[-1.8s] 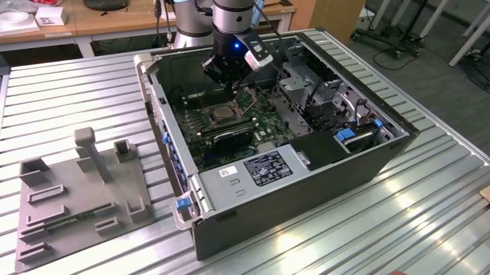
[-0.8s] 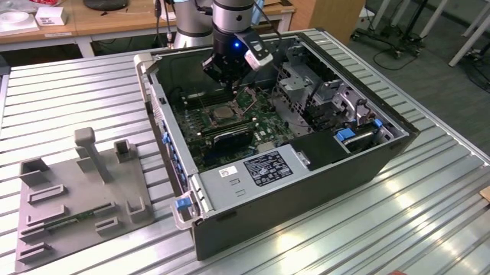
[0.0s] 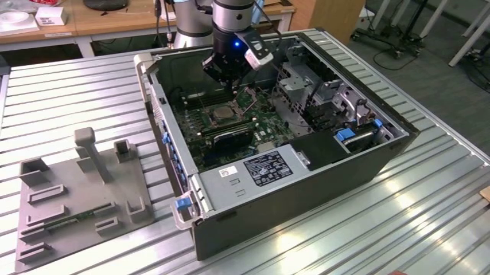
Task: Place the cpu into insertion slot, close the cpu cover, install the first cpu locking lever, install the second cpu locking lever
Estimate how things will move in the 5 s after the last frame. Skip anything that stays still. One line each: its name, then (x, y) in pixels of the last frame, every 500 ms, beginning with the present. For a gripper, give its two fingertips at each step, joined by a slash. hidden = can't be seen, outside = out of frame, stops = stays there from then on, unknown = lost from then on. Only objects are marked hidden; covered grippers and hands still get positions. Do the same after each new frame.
gripper: (229, 93)/(229, 93) (229, 93)/(229, 93) (229, 93)/(229, 93) (232, 92)/(232, 92) (237, 91)/(237, 91) (243, 89)/(243, 89) (247, 88)/(247, 88) (251, 87)/(251, 87) (255, 86)/(255, 86) stops

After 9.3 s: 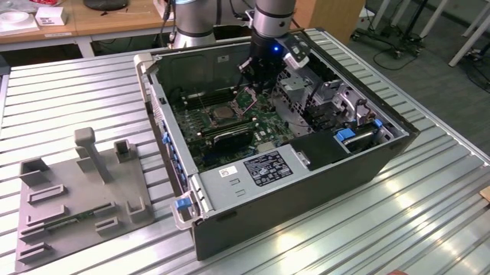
metal CPU cover: (245, 100) (245, 100) (241, 101) (234, 107) (226, 112) stops
gripper: (258, 93)/(258, 93) (257, 93)/(257, 93) (255, 94)/(255, 94) (250, 95)/(250, 95) (247, 96)/(247, 96) (247, 96)/(246, 96) (246, 96)/(246, 96) (246, 96)/(246, 96) (244, 97)/(244, 97) (241, 98)/(241, 98) (241, 98)/(241, 98)

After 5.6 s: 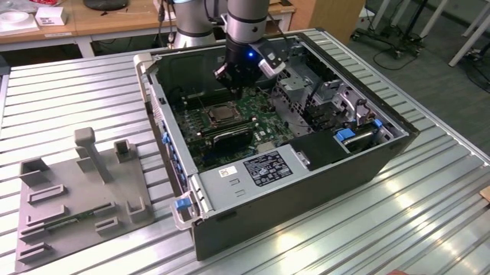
gripper: (238, 99)/(238, 99) (235, 101)/(235, 101) (234, 102)/(234, 102) (233, 102)/(233, 102) (232, 103)/(232, 103) (230, 104)/(229, 104) (228, 105)/(227, 105) stops

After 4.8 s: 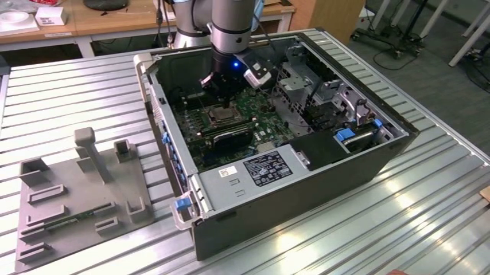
gripper: (226, 108)/(226, 108) (223, 109)/(223, 109) (221, 110)/(221, 110) (220, 110)/(220, 110) (218, 111)/(218, 111) (217, 112)/(216, 112) stops

